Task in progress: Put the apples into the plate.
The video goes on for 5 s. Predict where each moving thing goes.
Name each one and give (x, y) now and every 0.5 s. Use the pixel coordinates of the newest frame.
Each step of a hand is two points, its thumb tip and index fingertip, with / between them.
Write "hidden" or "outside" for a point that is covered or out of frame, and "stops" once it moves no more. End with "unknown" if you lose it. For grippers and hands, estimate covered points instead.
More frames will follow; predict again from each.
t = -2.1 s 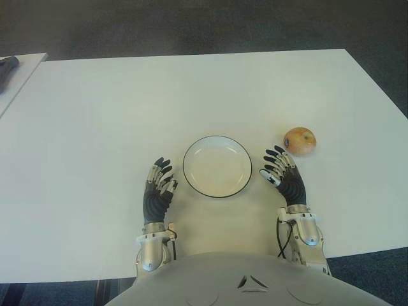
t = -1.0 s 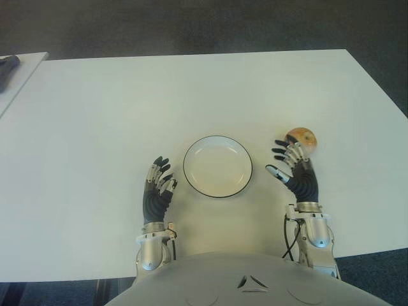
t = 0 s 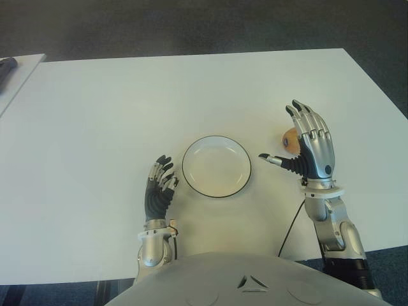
left robot hand: (177, 179)/(164, 156) (179, 179)/(166, 155) (179, 179)/(166, 155) (178, 179)/(165, 155) (176, 178)/(163, 154) (176, 178)/(163, 154) (175, 177)/(162, 153) (175, 176)/(162, 152) (176, 175)/(163, 151) (175, 172)/(163, 149) (171, 164)/(161, 145)
right robot hand: (259, 156)/(286, 106) (259, 141)/(280, 95) (266, 132)/(285, 91) (274, 130)/(293, 94) (279, 129)/(298, 95) (276, 132)/(296, 98) (273, 133)/(293, 100) (270, 134)/(289, 102) (266, 136)/(285, 104) (264, 138)/(284, 107) (264, 141)/(284, 110)

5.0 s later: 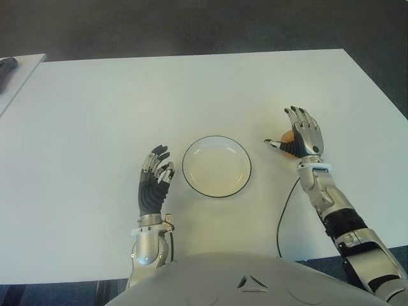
red-yellow apple: (295, 144) (294, 145) (293, 143) (293, 142) (292, 141) (292, 140) (290, 142) stops
left robot hand: (171, 164)/(161, 145) (169, 162)/(159, 144) (168, 161)/(157, 144) (166, 162)/(155, 145) (164, 163)/(153, 146) (162, 164)/(151, 147) (160, 163)/(149, 146) (157, 162)/(147, 146) stops
right robot hand: (264, 141)/(284, 110) (263, 142)/(282, 111) (262, 140)/(281, 109) (261, 139)/(280, 108) (261, 139)/(279, 107) (261, 138)/(278, 107) (259, 139)/(277, 114) (257, 140)/(276, 121) (256, 140)/(275, 125) (256, 138)/(275, 123) (255, 137)/(274, 118)

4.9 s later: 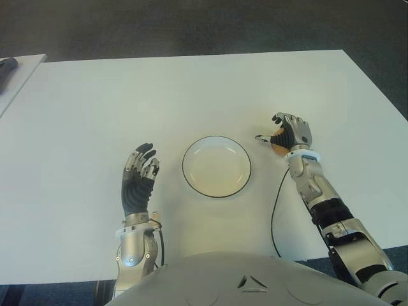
red-yellow apple: (287, 142) (288, 142) (290, 144) (291, 147) (290, 154) (289, 154) (288, 152) stops
right robot hand: (256, 137)/(275, 122) (254, 136)/(273, 110) (258, 137)/(275, 114) (262, 144)/(278, 121) (263, 154)/(277, 130) (263, 157)/(277, 132) (260, 153)/(274, 127) (259, 153)/(274, 125) (259, 154)/(273, 127) (258, 155)/(272, 132) (261, 160)/(273, 137)

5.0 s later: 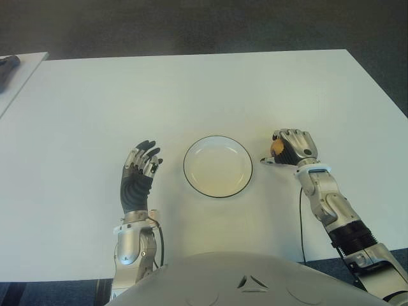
red-yellow apple: (286, 151) (284, 152) (284, 152) (285, 148) (284, 136) (273, 122) (249, 128) (232, 139) (226, 150) (224, 155) (226, 158)
right robot hand: (261, 161)/(273, 138) (259, 160)/(273, 139) (258, 159)/(272, 139) (259, 156)/(273, 136) (257, 145)/(272, 123) (244, 133)/(260, 108) (222, 142)/(235, 116) (207, 155)/(217, 128) (203, 167)/(211, 139) (202, 172)/(206, 139) (201, 172)/(204, 135)

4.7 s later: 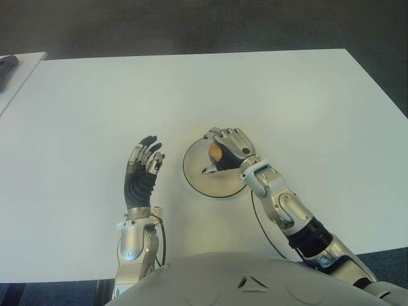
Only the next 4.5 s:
red-yellow apple: (224, 155) (228, 159) stops
left robot hand: (159, 153)/(152, 136) (159, 153)/(151, 136) (160, 154)/(151, 136) (163, 155)/(152, 136) (165, 157)/(153, 138) (167, 160)/(155, 143) (169, 166)/(158, 149) (170, 172)/(157, 154) (168, 174)/(154, 156) (166, 176)/(152, 158)
right robot hand: (202, 172)/(205, 137) (200, 171)/(203, 134) (198, 168)/(203, 131) (197, 163)/(205, 127) (214, 151)/(225, 120) (251, 131)/(264, 107) (266, 140)/(281, 121) (270, 151)/(287, 133) (264, 164)/(284, 143) (262, 167)/(283, 148)

